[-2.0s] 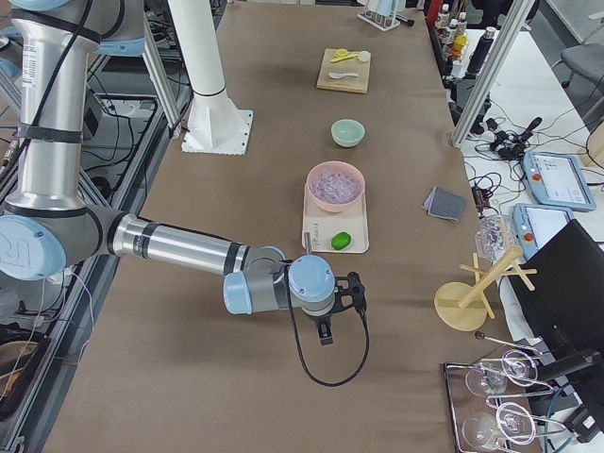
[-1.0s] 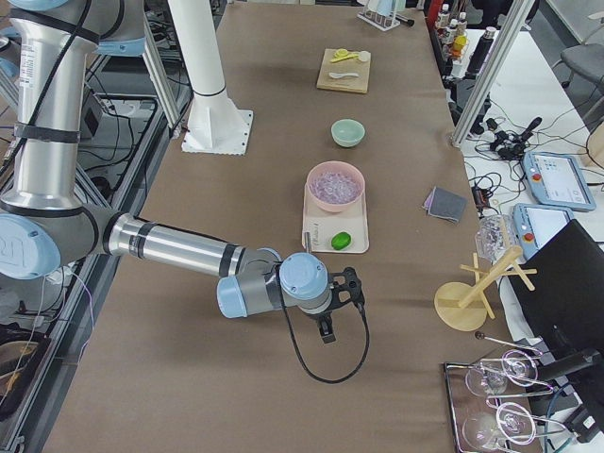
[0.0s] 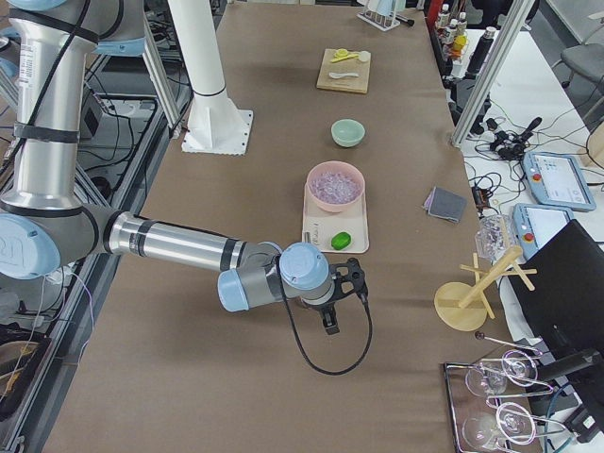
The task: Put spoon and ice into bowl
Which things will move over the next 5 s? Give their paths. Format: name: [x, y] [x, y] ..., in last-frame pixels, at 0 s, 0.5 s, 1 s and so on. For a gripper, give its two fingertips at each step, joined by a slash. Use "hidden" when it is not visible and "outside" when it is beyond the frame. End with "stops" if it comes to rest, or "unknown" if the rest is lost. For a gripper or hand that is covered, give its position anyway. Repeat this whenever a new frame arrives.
white spoon: [343, 76] [343, 76] [343, 76] [343, 76] [343, 76] [343, 76] [343, 76] [343, 86] [343, 98] [346, 109] [353, 118]
robot's left gripper: outside outside [344, 7]/[342, 11] [345, 30]/[342, 35] [347, 53]/[347, 58] [346, 67]/[348, 73] [345, 73]/[346, 77] [347, 77]/[347, 78] [348, 93]/[349, 93] [348, 115]/[349, 115] [360, 126]/[360, 126]
robot's right gripper: [324, 289]/[333, 322] [326, 281]/[336, 313] [329, 263]/[336, 295] [337, 240]/[345, 270] [347, 220]/[354, 248] [349, 204]/[355, 231] [348, 202]/[353, 228] [349, 195]/[353, 221] [344, 182]/[348, 206] [336, 167]/[338, 189] [334, 166]/[336, 186]

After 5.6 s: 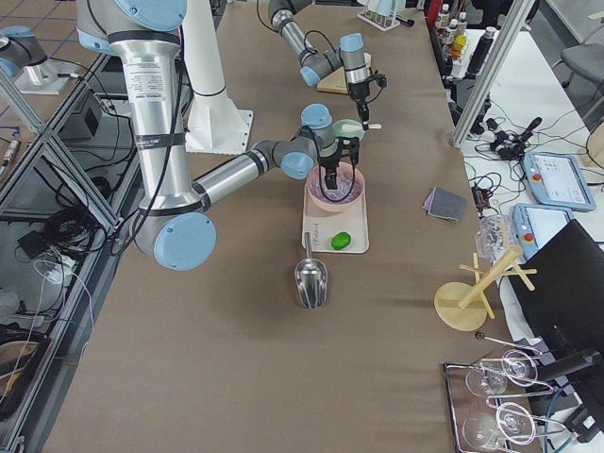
white spoon: [361, 127] [358, 131] [355, 135] stops
clear ice cube: [336, 190] [336, 190] [336, 190] [338, 187] [339, 185] [341, 176] [343, 145] [345, 126] [347, 136] hidden hidden
robot's left gripper: [365, 129]/[365, 129] [364, 125]/[367, 129] [363, 120]/[366, 126] [363, 120]/[366, 125] [364, 119]/[367, 124] [370, 107]/[373, 111] [371, 64]/[373, 65] [370, 56]/[371, 58] [371, 52]/[373, 55] [373, 25]/[373, 31] [349, 8]/[347, 14]
robot's right gripper: [336, 168]/[335, 188] [338, 172]/[336, 189] [341, 176]/[339, 191] [343, 178]/[341, 191] [342, 181]/[341, 188] [347, 172]/[346, 179] [352, 134]/[351, 141] [351, 118]/[349, 124] [353, 115]/[348, 133] [365, 146]/[363, 167] [346, 219]/[350, 247]

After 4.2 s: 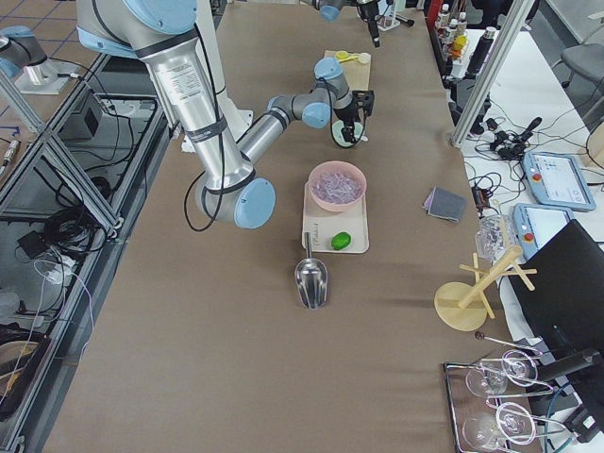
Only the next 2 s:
robot's left gripper: [375, 43]/[377, 47] [366, 17]/[364, 23] [340, 4]/[338, 10] outside/[332, 6] outside/[335, 3]
robot's right gripper: [357, 122]/[354, 141] [362, 169]/[363, 193] [336, 255]/[342, 285] [317, 307]/[325, 341] [308, 319]/[315, 353]

